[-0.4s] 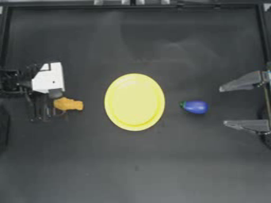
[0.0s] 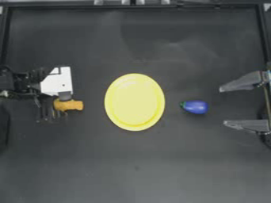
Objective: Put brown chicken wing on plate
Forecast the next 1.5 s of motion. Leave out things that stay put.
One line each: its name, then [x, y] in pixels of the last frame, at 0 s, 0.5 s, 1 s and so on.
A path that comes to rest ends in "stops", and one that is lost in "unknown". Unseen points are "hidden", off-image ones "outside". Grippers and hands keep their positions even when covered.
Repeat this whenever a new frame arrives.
brown chicken wing: [68, 104] [68, 104] [69, 103] [72, 100]
robot's left gripper: [63, 99] [65, 100] [68, 101] [73, 96]

